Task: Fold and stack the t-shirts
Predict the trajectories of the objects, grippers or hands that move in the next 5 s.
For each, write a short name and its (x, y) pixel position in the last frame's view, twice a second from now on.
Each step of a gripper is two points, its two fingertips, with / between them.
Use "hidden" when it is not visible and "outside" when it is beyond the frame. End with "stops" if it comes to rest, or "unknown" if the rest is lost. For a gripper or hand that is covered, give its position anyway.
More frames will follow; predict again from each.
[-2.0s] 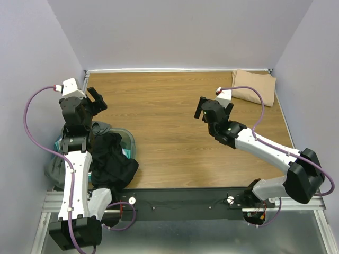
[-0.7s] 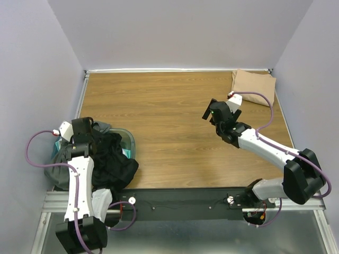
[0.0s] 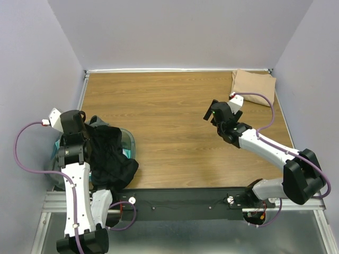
black t-shirt: (109, 157) (109, 158) (109, 159) (109, 159) (109, 149) (115, 128) (160, 102) (196, 105) (194, 111) (194, 114) (194, 114)
robot's left gripper: (90, 127)/(90, 127) (93, 129)/(93, 129) (98, 139)/(101, 135) (101, 137)/(101, 137) (98, 105)/(98, 105) (111, 60)/(111, 60) (173, 30)/(173, 30) (160, 79)/(170, 80) (156, 122)/(165, 122) (152, 129)/(162, 129) (159, 129)/(159, 129)
robot's right gripper: (210, 112)/(225, 119) (209, 109)/(224, 116) (207, 110)/(223, 117) (207, 111)/(222, 117) (207, 108)/(223, 115) (208, 97)/(225, 104) (218, 88)/(235, 96) (225, 98)/(242, 106) (228, 114)/(242, 123) (227, 123)/(240, 132) (230, 127)/(235, 130)

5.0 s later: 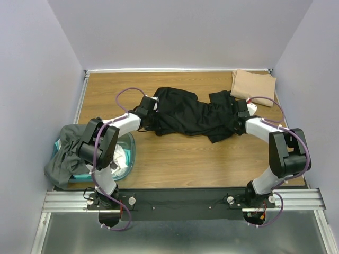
black t-shirt: (194, 114) (202, 109) (199, 91) (209, 107) (216, 119) (218, 121) (218, 121) (218, 121) (216, 121) (211, 120) (206, 120)
robot's left gripper: (159, 129)/(159, 129) (157, 99)/(157, 99) (125, 69)/(125, 69) (144, 83)/(146, 83) (144, 110)/(153, 109) (158, 115)/(166, 115) (164, 117)/(171, 117) (166, 120)/(172, 121) (169, 123)/(169, 123) (163, 111)/(163, 111) (152, 112)/(153, 112)
robot's right gripper: (230, 127)/(235, 130) (242, 102)/(242, 102) (274, 77)/(274, 77) (273, 75)/(273, 75) (251, 91)/(266, 98) (227, 124)/(239, 131) (224, 141)/(234, 147) (225, 147)/(232, 151) (224, 148)/(226, 149) (227, 131)/(227, 131) (260, 108)/(260, 108)

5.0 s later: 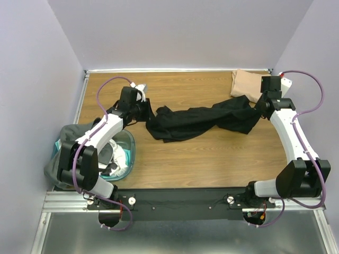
black t-shirt: (206, 120) (211, 121) (211, 121) (211, 121) (211, 121) (202, 108) (208, 117) (209, 118) (209, 118) (209, 118) (205, 115)
robot's left gripper: (150, 116)/(154, 116) (154, 114)/(160, 113) (162, 112)/(168, 112) (165, 115)/(171, 114) (170, 114)/(170, 114) (155, 88)/(155, 88) (144, 123)/(150, 122) (159, 125)/(165, 125) (163, 124)/(169, 124) (166, 127)/(167, 127) (164, 128)/(164, 128)
robot's right gripper: (263, 109)/(263, 109) (268, 113)/(268, 113) (266, 116)/(266, 116) (266, 117)/(266, 117) (265, 116)/(265, 116) (271, 103)/(271, 103) (263, 121)/(263, 121) stops

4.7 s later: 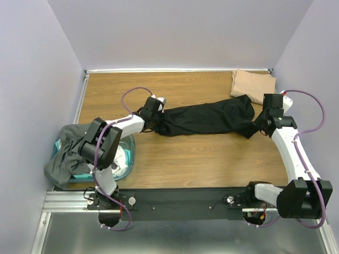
black t-shirt: (210, 118) (203, 113) (200, 93) (205, 69) (216, 74) (208, 87) (208, 74) (221, 65) (210, 95) (196, 127) (198, 130)
robot's left gripper: (165, 128)/(165, 128) (161, 109)/(161, 109) (144, 61)/(144, 61) (134, 28)/(134, 28) (109, 34)/(109, 34) (141, 41)/(141, 41) (136, 37)/(136, 37) (104, 45)/(104, 45) (110, 43)/(110, 43) (142, 75)/(148, 74) (154, 88)/(162, 88)
robot's right gripper: (261, 124)/(261, 124) (263, 116)/(263, 116) (271, 76)/(271, 76) (298, 35)/(298, 35) outside (281, 35)/(281, 35) (299, 23)/(299, 23) outside outside (253, 67)/(262, 70) (239, 91)/(253, 96)

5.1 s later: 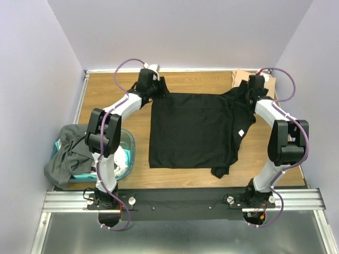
black t-shirt: (198, 130) (197, 129) (195, 127) (195, 124) (194, 121) (194, 121) (197, 117) (200, 111) (202, 107) stops
robot's left gripper: (161, 93)/(169, 93) (167, 114)/(174, 113) (162, 110)/(168, 109) (160, 101)/(167, 100) (157, 100)/(164, 99) (153, 120)/(160, 119) (156, 113)/(163, 112) (160, 101)/(167, 100) (163, 95)/(170, 95) (149, 94)/(156, 93) (141, 114)/(147, 114)
robot's right gripper: (238, 97)/(252, 102) (235, 111)/(248, 118) (236, 113)/(249, 120) (238, 108)/(253, 113) (234, 99)/(248, 105) (225, 123)/(238, 130) (229, 121)/(242, 129) (233, 114)/(247, 121) (234, 109)/(248, 116) (233, 105)/(247, 112) (233, 108)/(247, 115)

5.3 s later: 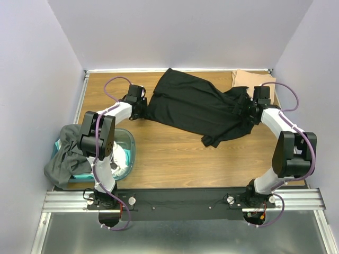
black t-shirt: (202, 107) (202, 107) (202, 107) (202, 107) (202, 107) (202, 107) (201, 110) (200, 113) stops
robot's left gripper: (142, 116)/(147, 116) (145, 115)/(149, 114) (148, 115)/(148, 115) (149, 115)/(149, 115) (149, 116)/(149, 116) (149, 116)/(149, 116) (148, 116)/(148, 116) (143, 112)/(143, 112) (138, 115)/(138, 115) (139, 120)/(139, 120) (143, 110)/(143, 110)
robot's right gripper: (233, 113)/(247, 120) (234, 114)/(248, 121) (228, 124)/(241, 130) (219, 144)/(228, 147) (215, 143)/(224, 146) (213, 144)/(218, 146) (221, 148)/(221, 148) (231, 158)/(231, 158) (237, 165)/(237, 165) (233, 158)/(233, 158) (234, 141)/(234, 141)

